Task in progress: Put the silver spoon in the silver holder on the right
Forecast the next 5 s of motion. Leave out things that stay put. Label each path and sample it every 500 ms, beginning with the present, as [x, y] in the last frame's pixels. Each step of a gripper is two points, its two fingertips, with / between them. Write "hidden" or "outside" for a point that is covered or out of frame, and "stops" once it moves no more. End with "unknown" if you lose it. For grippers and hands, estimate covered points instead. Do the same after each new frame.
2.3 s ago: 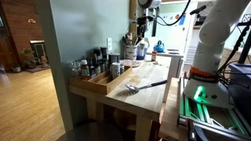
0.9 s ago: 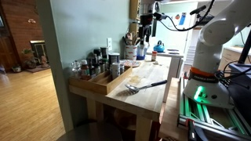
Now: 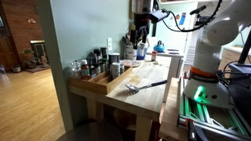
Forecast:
gripper: [143, 43]/[135, 49] [143, 46]/[135, 52] [146, 54]/[135, 63] [141, 60]/[127, 70] [139, 61]/[126, 72] [139, 67]/[127, 79] [134, 75]/[123, 88] [131, 79]/[121, 91] [128, 82]/[124, 87] [129, 80]/[127, 82] [133, 77]/[127, 85]

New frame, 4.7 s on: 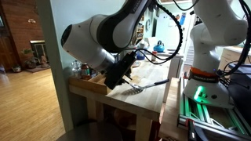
silver slotted spoon with black handle: [148, 86] [148, 86] [148, 86] [149, 83] [144, 71] [141, 54] [141, 37] [141, 30] [140, 30] [137, 32] [135, 30]
gripper: [130, 79]/[128, 82] [134, 77]/[127, 86] [135, 80]/[130, 87] [132, 84]/[132, 85] [127, 75]/[127, 76] [120, 47]/[120, 47] [125, 24]/[124, 24] [128, 17]/[128, 18] [128, 16]/[128, 16] [127, 16]/[127, 16] [129, 12]/[129, 12]

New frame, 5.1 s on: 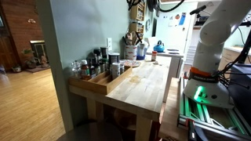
silver slotted spoon with black handle: [135, 29] [135, 28] [135, 28] [134, 29] [133, 30] [132, 32] [133, 35] [133, 38] [133, 40] [132, 42] [131, 44]
gripper: [129, 10]/[129, 10] [132, 8]/[132, 8] [133, 8]/[132, 8] [135, 11]/[135, 10] [134, 9]/[134, 9] [134, 13]/[134, 13] [136, 19]/[135, 19] [136, 24]/[136, 24] [135, 31]/[135, 30] [135, 34]/[135, 33] [136, 30]/[132, 26]

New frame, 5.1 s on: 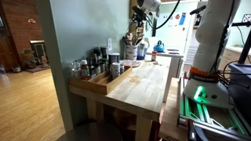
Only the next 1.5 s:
gripper: [136, 29]/[132, 25] [140, 21]/[132, 16] [142, 17]/[133, 12] [145, 16]/[137, 11]

